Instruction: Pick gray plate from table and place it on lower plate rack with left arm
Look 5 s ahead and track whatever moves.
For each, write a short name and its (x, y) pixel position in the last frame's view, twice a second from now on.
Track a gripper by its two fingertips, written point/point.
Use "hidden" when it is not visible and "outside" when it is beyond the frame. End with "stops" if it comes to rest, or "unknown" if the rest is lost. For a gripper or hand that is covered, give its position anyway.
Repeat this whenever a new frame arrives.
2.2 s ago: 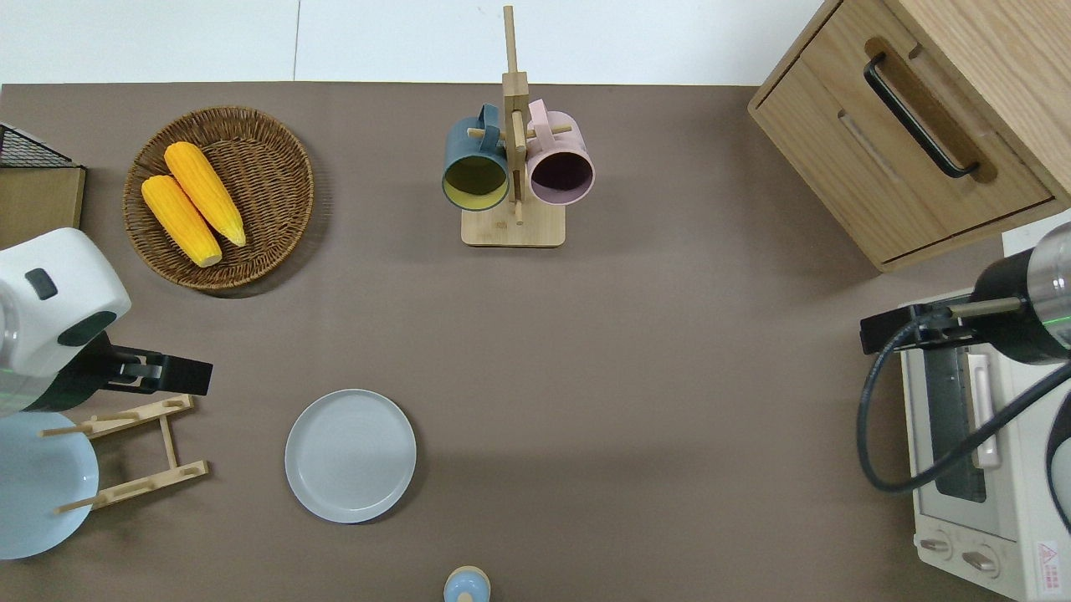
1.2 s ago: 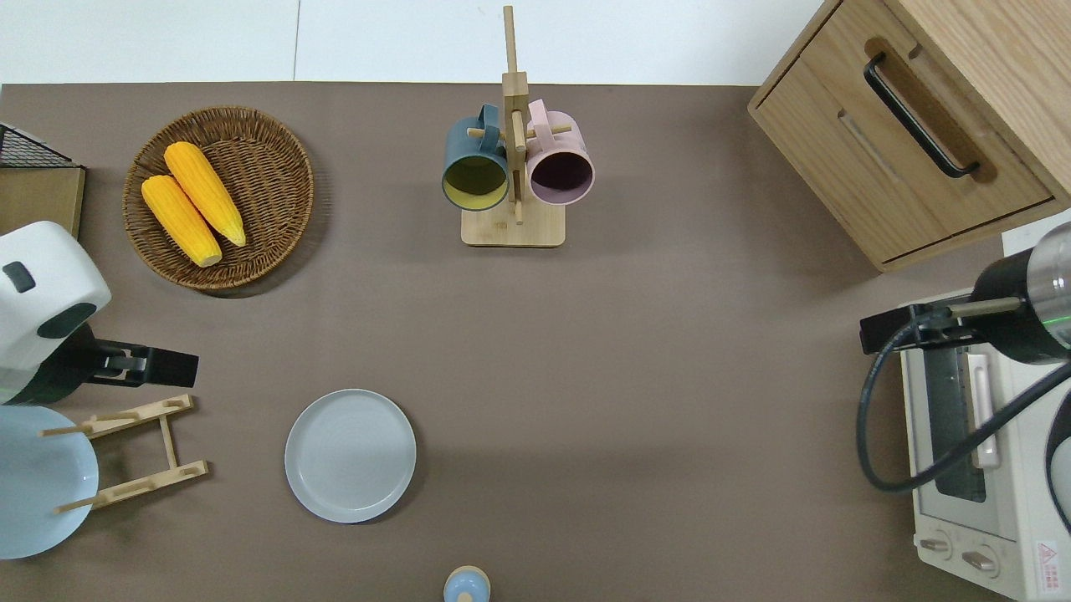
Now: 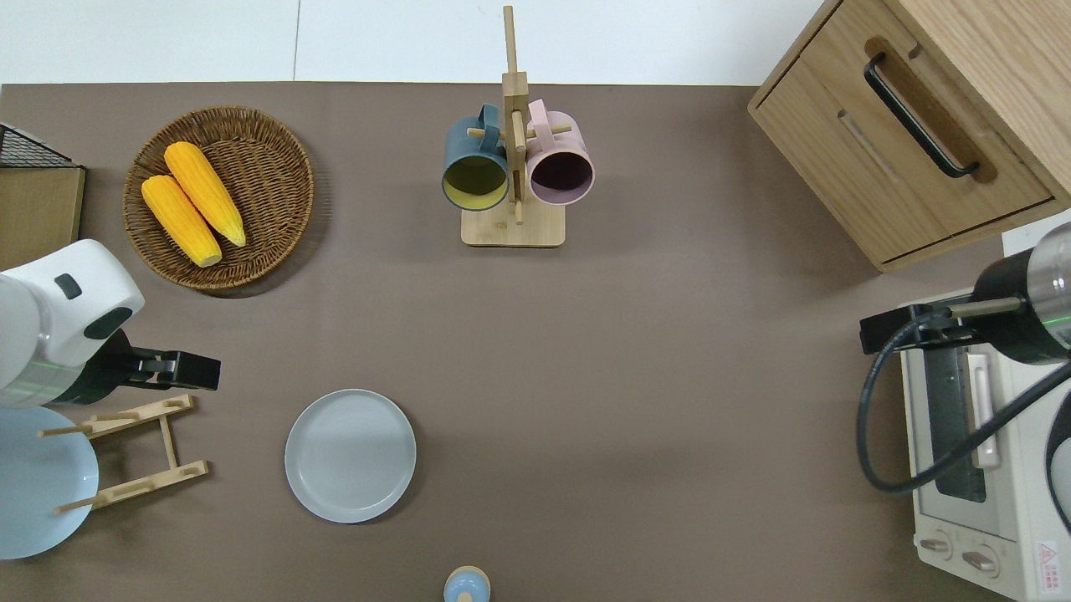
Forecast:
robot's left gripper: (213, 380)/(132, 378) (236, 407)/(160, 404) (257, 435)/(187, 433) (275, 454)/(209, 453) (285, 467)/(221, 466) (293, 469)/(232, 469) (312, 468)/(253, 467) (316, 464)/(260, 462) (299, 458)/(288, 458) (296, 458)/(290, 458) (284, 460)/(282, 460)

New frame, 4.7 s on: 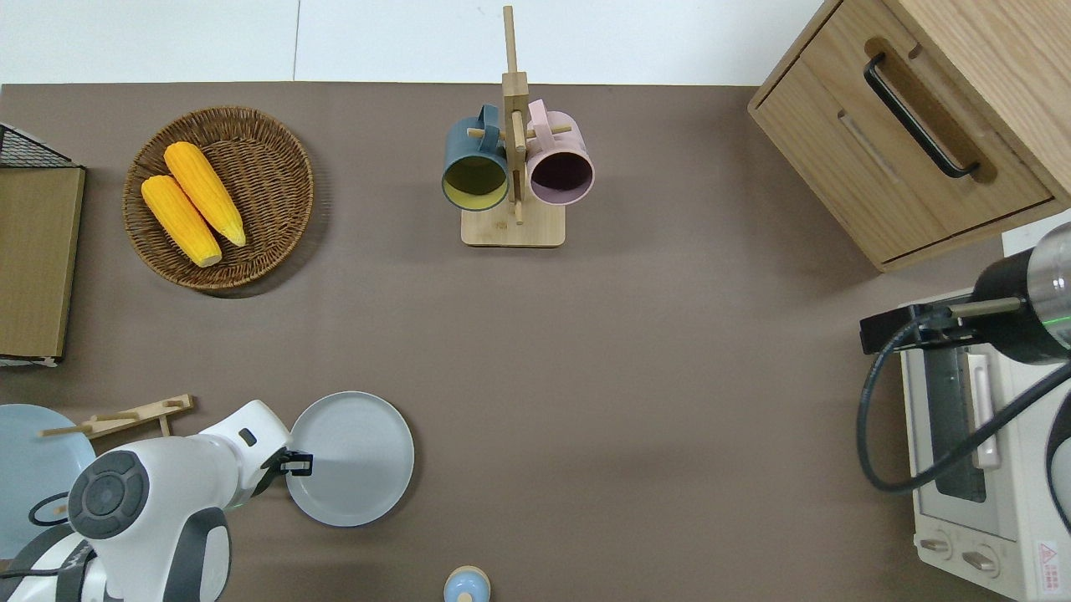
gray plate: (348, 458) (336, 461) (309, 457) (276, 456) (241, 458) (211, 457) (181, 457) (137, 466) (77, 486) (43, 496) (39, 495)
robot's left gripper: (295, 457)/(291, 457) (279, 461)/(277, 461) (246, 459)/(244, 459) (201, 458)/(199, 458) (159, 458)/(156, 458) (138, 460)/(135, 460) (98, 457)/(94, 457) (36, 466)/(32, 466) outside outside outside

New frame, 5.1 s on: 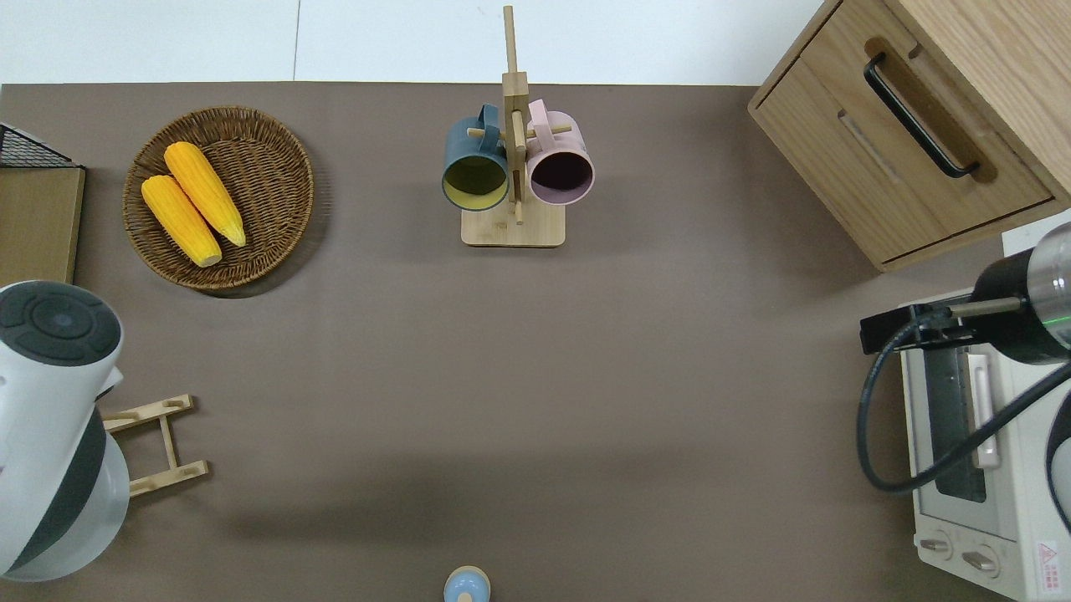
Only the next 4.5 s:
gray plate: (38, 495) (59, 488) (80, 481) (100, 475) (116, 469) (120, 464) (117, 453) stops
robot's left gripper: outside (4, 473)/(0, 473) (12, 470)/(8, 470) (36, 467)/(33, 467) (53, 463)/(50, 463) (59, 460)/(51, 460) (97, 454)/(23, 452) (116, 416)/(20, 420) (159, 395)/(59, 408) (196, 380)/(95, 391)

